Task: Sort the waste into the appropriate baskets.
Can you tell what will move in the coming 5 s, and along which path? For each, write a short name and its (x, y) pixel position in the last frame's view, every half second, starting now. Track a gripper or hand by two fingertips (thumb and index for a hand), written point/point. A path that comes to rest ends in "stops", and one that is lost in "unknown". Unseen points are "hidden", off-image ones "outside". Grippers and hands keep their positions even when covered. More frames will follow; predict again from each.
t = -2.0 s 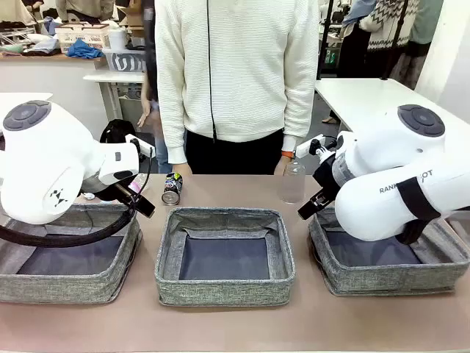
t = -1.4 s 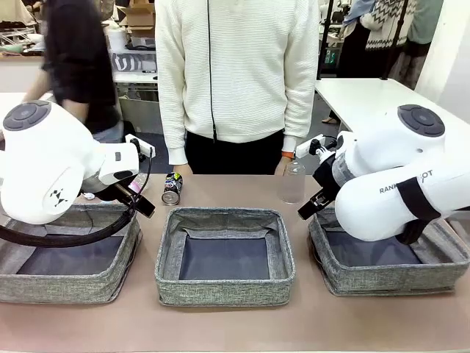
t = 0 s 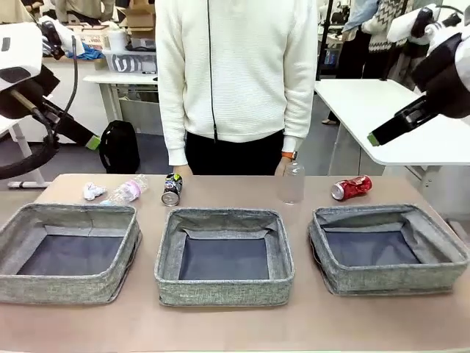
hand on the right: (275, 176)/(281, 185) (276, 176)/(281, 184) (277, 175)/(281, 183) (271, 154)/(283, 167) (264, 139)/(285, 156) (260, 139)/(284, 158) stops
robot's left gripper: (93, 142)/(64, 119) (29, 142)/(35, 142) outside stops
robot's right gripper: (411, 116)/(374, 137) (423, 140)/(403, 126) outside outside outside outside outside (374, 109)/(362, 113) (357, 112)/(352, 123) (328, 147)/(331, 164) (328, 154)/(330, 170)

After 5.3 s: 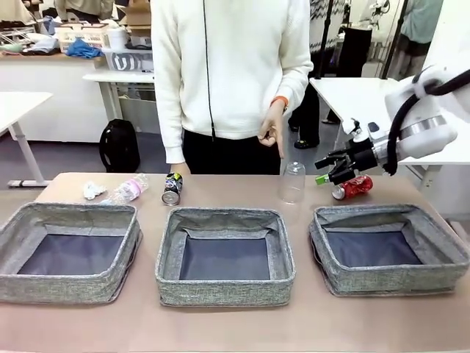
clear plastic cup: (292, 183) (292, 183) (291, 183) (291, 183) (292, 183) (293, 184) (298, 182) (320, 172) (342, 162) (346, 151) (340, 138)
hand on the left: (189, 178)/(182, 187) (188, 178)/(182, 187) (188, 178)/(181, 187) (187, 178)/(181, 187) (187, 178)/(181, 187) (187, 179)/(181, 187) (186, 179)/(179, 188) (179, 180)/(172, 189) (172, 182)/(165, 190) (172, 182)/(165, 190) (177, 182)/(170, 190)
hand on the right: (259, 138)/(282, 158) (259, 138)/(281, 158) (258, 138)/(281, 159) (258, 138)/(280, 159) (258, 139)/(280, 159) (258, 139)/(280, 159) (258, 142)/(279, 162) (259, 156)/(274, 171) (260, 170)/(269, 181) (262, 176)/(269, 185) (265, 177)/(272, 186)
robot's right gripper: (317, 165)/(317, 179) (302, 170)/(301, 182) (288, 176)/(288, 189) (285, 178)/(284, 187) (285, 179)/(285, 184) (285, 180)/(285, 182) (297, 180)/(297, 180) (344, 152)/(344, 154) (345, 155)/(345, 156) (334, 138)/(334, 139) (331, 127)/(332, 127)

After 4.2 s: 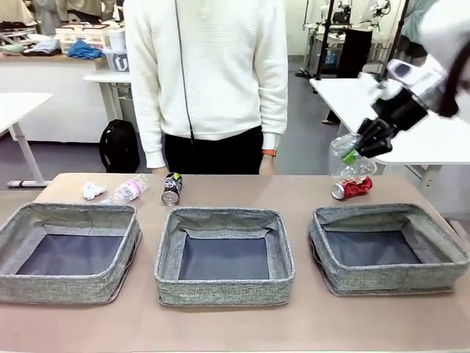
clear plastic cup: (350, 158) (344, 145) (338, 133) (331, 120) (308, 107) (308, 107) (307, 107) (301, 106) (271, 99) (256, 88) (244, 76)
hand on the left: (169, 182)/(162, 190) (174, 182)/(167, 190) (179, 182)/(172, 190) (184, 182)/(177, 190) stops
hand on the right: (260, 176)/(267, 185) (263, 176)/(270, 185) (266, 177)/(273, 186) stops
robot's right gripper: (344, 159)/(345, 160) (331, 127)/(332, 127) (331, 127)/(332, 127) (329, 121)/(329, 121) (305, 112)/(304, 112) (305, 112)/(304, 112) (300, 111)/(298, 111) (299, 110)/(298, 110) (274, 103)/(270, 102) (217, 97)/(213, 97) (213, 95)/(209, 95)

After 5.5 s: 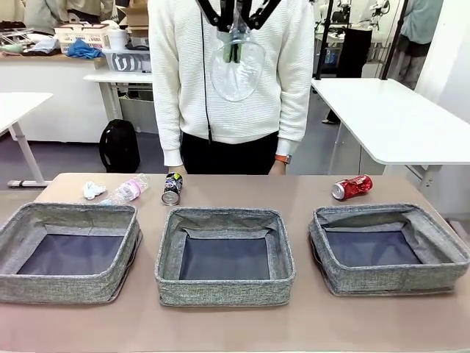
clear plastic cup: (237, 65) (236, 66) (236, 66) (236, 66) (236, 66) (236, 66) (236, 66) (222, 85) (194, 197) (202, 215) (209, 233)
hand on the right: (268, 178)/(275, 187) (268, 178)/(275, 187) (265, 174)/(271, 183) (249, 153)/(250, 165) (232, 133)/(228, 148) (219, 144)/(226, 163) (216, 152)/(229, 173) (217, 153)/(231, 174) (217, 154)/(231, 176) outside outside
robot's right gripper: (233, 61)/(229, 61) (232, 62)/(228, 62) (232, 62)/(228, 62) (232, 62)/(228, 62) (232, 62)/(228, 62) (232, 62)/(228, 62) (232, 62)/(228, 62) (216, 82)/(212, 82) (192, 189)/(189, 190) (218, 209)/(215, 209) (235, 207)/(201, 205)

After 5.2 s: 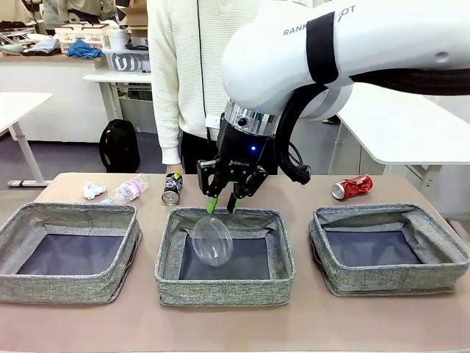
clear plastic cup: (212, 240) (197, 253) (192, 256) stops
hand on the left: (184, 179)/(178, 187) (182, 179)/(176, 187) (175, 180)/(168, 188) (168, 182)/(162, 190) (172, 181)/(166, 188) (182, 178)/(175, 185) (191, 175)/(184, 182) (198, 149)/(180, 165) (199, 144)/(177, 162) stops
hand on the right: outside (220, 154)/(233, 175) (242, 167)/(252, 179) (260, 175)/(267, 183) (265, 176)/(271, 185) (269, 176)/(276, 185) (274, 176)/(280, 185) stops
robot's left gripper: outside outside outside outside outside outside outside outside outside outside (25, 131)/(13, 137)
robot's right gripper: (229, 210)/(207, 209) (237, 204)/(199, 199) (265, 187)/(238, 158) (377, 180)/(378, 140) (430, 207)/(438, 167) (417, 209)/(422, 170) stops

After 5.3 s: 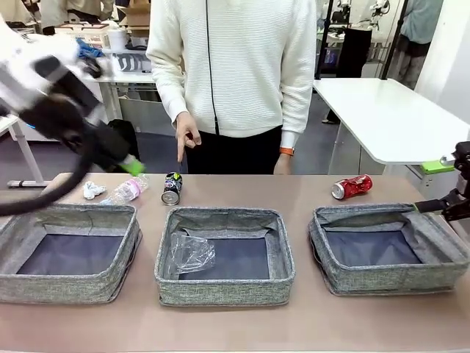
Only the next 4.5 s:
robot's left gripper: (136, 171)/(112, 166) (140, 173)/(115, 168) (184, 162)/(148, 167) (198, 155)/(167, 162) (181, 168)/(151, 170) (180, 172)/(149, 174) (181, 176)/(151, 177) (181, 191)/(152, 192) (184, 192)/(159, 194) (181, 193)/(166, 195)

